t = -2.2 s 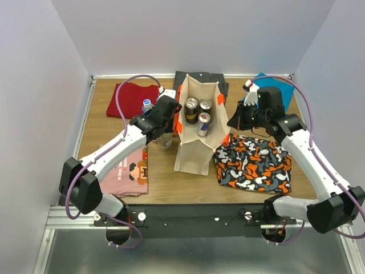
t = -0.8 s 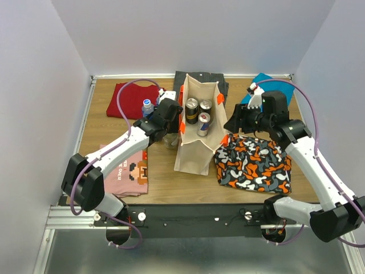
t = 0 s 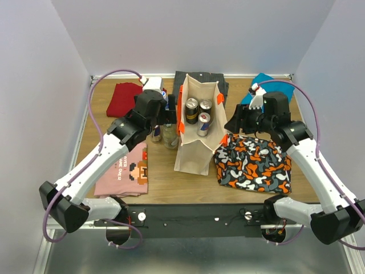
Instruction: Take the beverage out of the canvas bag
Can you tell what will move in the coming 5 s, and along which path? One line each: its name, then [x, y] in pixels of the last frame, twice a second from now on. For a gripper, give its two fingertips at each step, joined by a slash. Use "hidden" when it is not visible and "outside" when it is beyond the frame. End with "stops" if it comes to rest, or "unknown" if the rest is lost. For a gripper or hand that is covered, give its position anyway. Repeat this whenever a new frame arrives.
robot's left gripper: [153, 111]/[174, 111] [157, 100]/[179, 102] [170, 91]/[192, 95] [179, 91]/[202, 98] [191, 94]/[212, 102] [197, 110]/[216, 118] [201, 116]/[219, 122] [196, 115]/[215, 117] [191, 115]/[210, 116] [192, 115]/[211, 115] [195, 117]/[214, 117]
robot's right gripper: [225, 126]/[236, 125] [226, 128]/[238, 127] [229, 127]/[242, 126] [230, 127]/[244, 126] [228, 134]/[241, 133] [231, 133]/[244, 133] [240, 123]/[257, 123] [244, 118]/[263, 119] [244, 118]/[263, 119] [245, 119]/[264, 120] [247, 120]/[266, 120]

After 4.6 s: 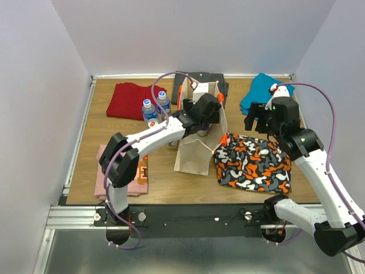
robot's left gripper: [194, 115]/[213, 115] [196, 117]/[214, 117] [195, 119]/[213, 119] [195, 121]/[211, 120] [196, 122]/[209, 121] [197, 122]/[208, 122] [197, 123]/[208, 123] [194, 124]/[205, 124] [193, 122]/[205, 122] [192, 118]/[205, 119] [193, 115]/[206, 116]

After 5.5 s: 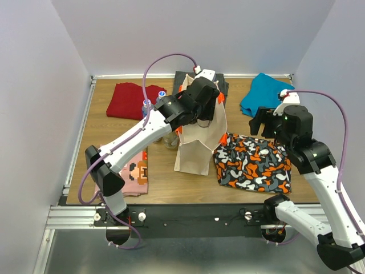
silver and blue can: [204, 115] [203, 116] [196, 116] [179, 116] [154, 118] [153, 134] [154, 142] stops
robot's left gripper: [198, 108]/[211, 111] [195, 108]/[209, 112] [190, 108]/[204, 112] [171, 104]/[186, 108] [147, 111]/[162, 113] [144, 130]/[158, 131] [148, 137]/[161, 139] [149, 140]/[161, 141] stops
robot's right gripper: [250, 121]/[270, 122] [250, 126]/[269, 126] [256, 128]/[276, 129] [259, 131]/[279, 133] [254, 132]/[274, 133] [235, 129]/[252, 128] [232, 130]/[248, 129] [233, 129]/[250, 128] [234, 130]/[251, 129] stops

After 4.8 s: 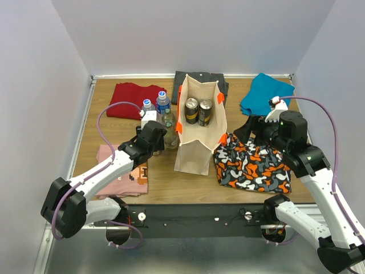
robot's left gripper: [148, 141]/[160, 140] [144, 140]/[163, 139] [140, 127]/[160, 126] [152, 105]/[174, 108] [165, 96]/[187, 101] [181, 90]/[201, 97] [197, 97]/[215, 106] [191, 106]/[208, 114] [188, 101]/[205, 107] [196, 95]/[214, 102] [199, 98]/[214, 107]

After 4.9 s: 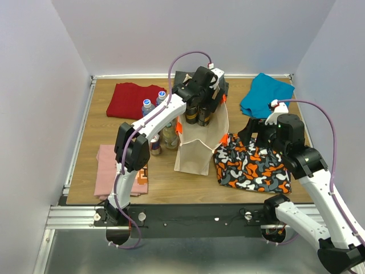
robot's left gripper: [199, 98]/[214, 107] [201, 101]/[216, 111] [201, 101]/[216, 111] [201, 101]/[214, 111] [201, 102]/[213, 111] [201, 103]/[211, 110] [201, 103]/[211, 109] [200, 106]/[210, 113] [201, 108]/[210, 114] [201, 106]/[211, 114] [202, 103]/[212, 111]

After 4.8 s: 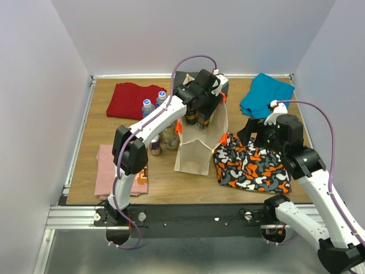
black and yellow can: [205, 116] [203, 118] [204, 118] [204, 119] [199, 117] [193, 116] [179, 113] [170, 117] [166, 126] [163, 134] [163, 142]
robot's left gripper: [201, 105]/[211, 112] [200, 105]/[210, 113] [200, 104]/[210, 112] [200, 105]/[211, 113] [193, 102]/[205, 111] [186, 99]/[199, 108] [169, 95]/[183, 104] [153, 104]/[168, 111] [150, 116]/[165, 122] [155, 125]/[169, 131] [155, 134]/[169, 138]
robot's right gripper: [238, 133]/[257, 132] [238, 132]/[257, 132] [239, 133]/[257, 132] [239, 133]/[258, 132] [240, 133]/[259, 132] [241, 132]/[260, 132] [241, 132]/[260, 132] [240, 132]/[259, 133] [244, 133]/[263, 135] [247, 132]/[266, 134] [247, 132]/[266, 134]

